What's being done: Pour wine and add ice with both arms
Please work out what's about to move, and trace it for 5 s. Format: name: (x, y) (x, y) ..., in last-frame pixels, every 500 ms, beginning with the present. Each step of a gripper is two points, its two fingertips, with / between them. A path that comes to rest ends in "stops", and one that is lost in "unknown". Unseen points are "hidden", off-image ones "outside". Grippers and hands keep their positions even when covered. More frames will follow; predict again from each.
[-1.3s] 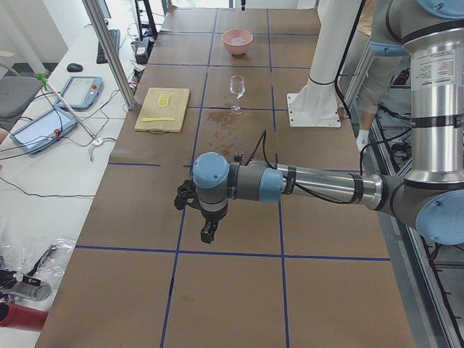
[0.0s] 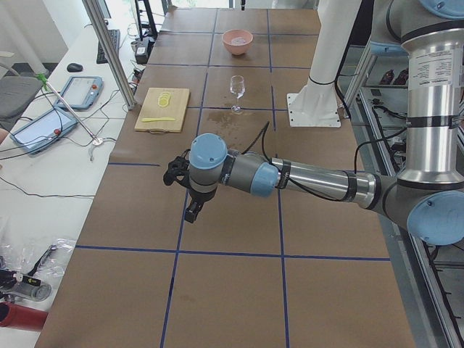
robot's left gripper: (194, 221)/(207, 198) (189, 186)/(205, 168) (203, 173)/(215, 155) (215, 163)/(226, 145) (222, 161)/(232, 145) (234, 160)/(242, 145) (241, 163)/(247, 147) (242, 167)/(247, 151) (241, 170)/(246, 155) (239, 172)/(243, 157) (235, 173)/(239, 157)

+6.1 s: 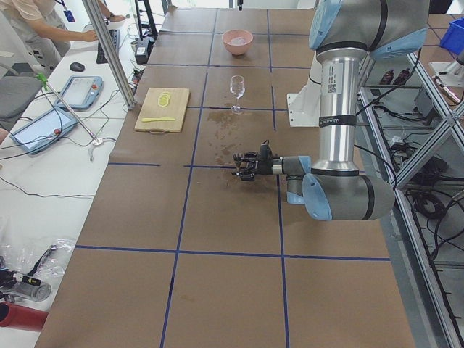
steel jigger: (238, 165) (237, 165) (236, 155) (234, 138) (233, 122) (232, 107) (232, 92) (231, 85) stops
robot's left gripper: (231, 173)/(234, 161) (231, 169)/(232, 163) (230, 163)/(231, 159) (228, 145)/(230, 141) (228, 126)/(229, 123) (228, 103)/(229, 101) (225, 90)/(227, 88) (224, 88)/(225, 88) (224, 86)/(226, 86) (225, 85)/(226, 86) (224, 81)/(225, 84)

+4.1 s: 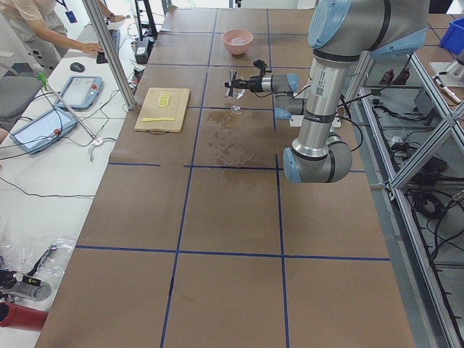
steel jigger: (231, 83) (231, 83) (230, 82) (229, 82) (229, 80) (229, 84) (229, 104) (230, 124) (230, 146) (231, 168) (233, 172)
robot's left gripper: (225, 85)/(226, 86) (225, 84)/(226, 86) (224, 81)/(225, 84) (223, 80)/(224, 83) (223, 78)/(223, 82) (223, 77)/(224, 81) (223, 93)/(224, 95) (222, 125)/(224, 123) (224, 154)/(226, 151) (225, 175)/(226, 172) (225, 177)/(226, 173)
robot's right gripper: (237, 8)/(235, 4) (238, 8)/(235, 4) (238, 9)/(236, 5) (238, 9)/(236, 5) (238, 9)/(236, 6) (238, 10)/(236, 6) (238, 10)/(236, 6) (235, 12)/(233, 8) (232, 17)/(230, 13) stops

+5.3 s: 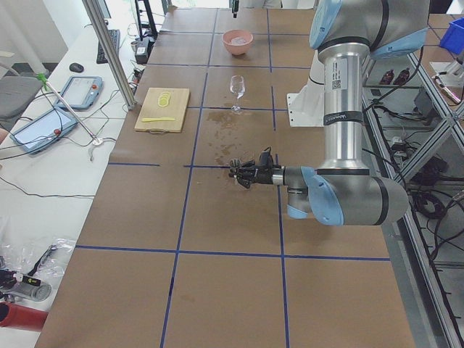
steel jigger: (235, 171) (236, 173) (238, 174) (239, 176) (240, 176) (240, 177) (241, 177) stops
robot's left gripper: (228, 175)/(229, 171) (232, 174)/(234, 171) (234, 176)/(235, 173) (234, 178)/(236, 175) (235, 180)/(236, 176) (235, 180)/(236, 176) (235, 180)/(237, 176) (235, 181)/(238, 175) (236, 183)/(239, 173) (240, 187)/(247, 172) (244, 190)/(253, 176)

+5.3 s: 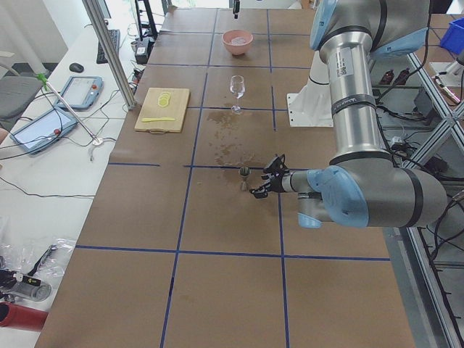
clear ice cube: (238, 41) (238, 41) (238, 41) (238, 41) (238, 41) (238, 41) (235, 39) (231, 36) (227, 34) (230, 45) (234, 57)
robot's left gripper: (250, 191)/(261, 178) (252, 200)/(265, 188) (233, 208)/(245, 194) (210, 205)/(223, 190) (193, 194)/(205, 177) (190, 186)/(201, 168) (190, 183)/(201, 164) (193, 179)/(204, 161) (198, 175)/(208, 156) (202, 179)/(212, 161) (196, 184)/(207, 166)
robot's right gripper: (234, 19)/(233, 15) (234, 19)/(233, 15) (235, 21)/(234, 17) (239, 28)/(237, 24) (238, 37)/(236, 32) (236, 42)/(235, 37) (236, 41)/(236, 39) (236, 39)/(236, 37) (227, 33)/(227, 32) (222, 41)/(223, 40) (230, 61)/(231, 60)

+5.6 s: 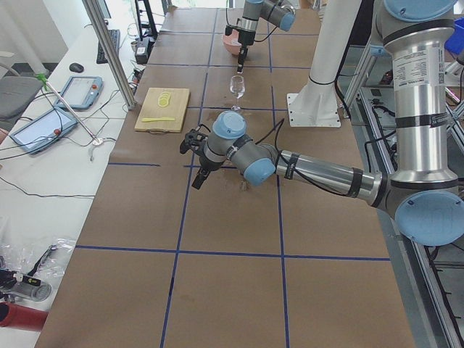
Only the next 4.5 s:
clear ice cube: (239, 72) (239, 79) (238, 85) (237, 92) stops
robot's left gripper: (196, 186)/(207, 168) (196, 186)/(207, 167) (196, 185)/(207, 167) (195, 188)/(207, 169) (191, 200)/(204, 183) (202, 209)/(216, 191) (214, 210)/(227, 192) (229, 223)/(237, 201) (221, 240)/(226, 216) (210, 247)/(216, 221)
robot's right gripper: (236, 70)/(237, 69) (235, 74)/(236, 73) (234, 75)/(236, 71) (228, 60)/(232, 56) (223, 46)/(225, 40) (221, 25)/(220, 18) (223, 8)/(222, 2) (225, 7)/(224, 2) (227, 8)/(226, 3) (229, 9)/(228, 4)

